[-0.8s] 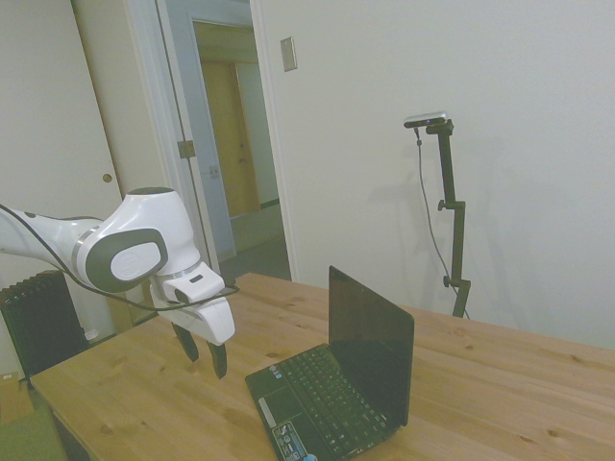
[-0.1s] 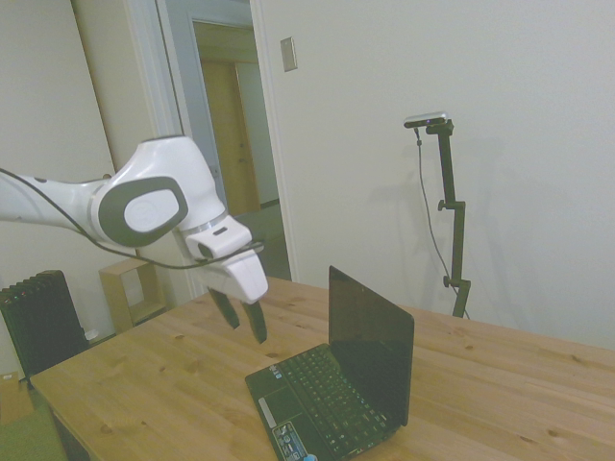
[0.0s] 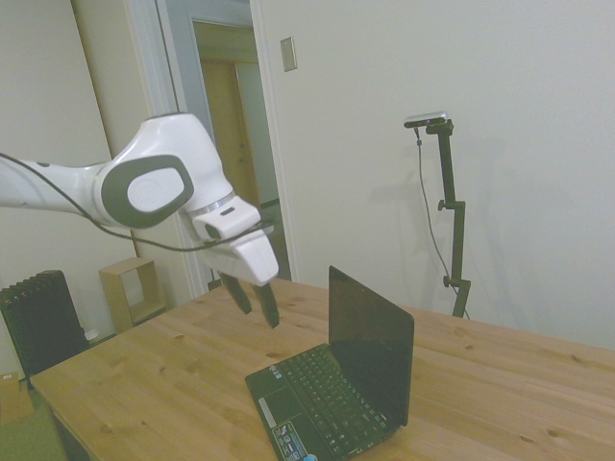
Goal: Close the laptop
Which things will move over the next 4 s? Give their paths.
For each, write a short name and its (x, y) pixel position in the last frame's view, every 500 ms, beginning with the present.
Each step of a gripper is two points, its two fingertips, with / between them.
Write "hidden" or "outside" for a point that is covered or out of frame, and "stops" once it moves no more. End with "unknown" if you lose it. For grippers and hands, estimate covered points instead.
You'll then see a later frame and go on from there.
black laptop: (340, 375) (340, 375) (340, 375) (340, 375) (340, 375) (340, 375) (339, 375) (335, 378) (321, 393)
gripper: (274, 323)/(249, 311) (373, 272)/(344, 263) (438, 281)/(405, 268) (415, 312)/(388, 293) (410, 319)/(384, 300) (406, 316)/(389, 303) (398, 310)/(393, 307) (358, 306)/(358, 306) (293, 323)/(293, 323)

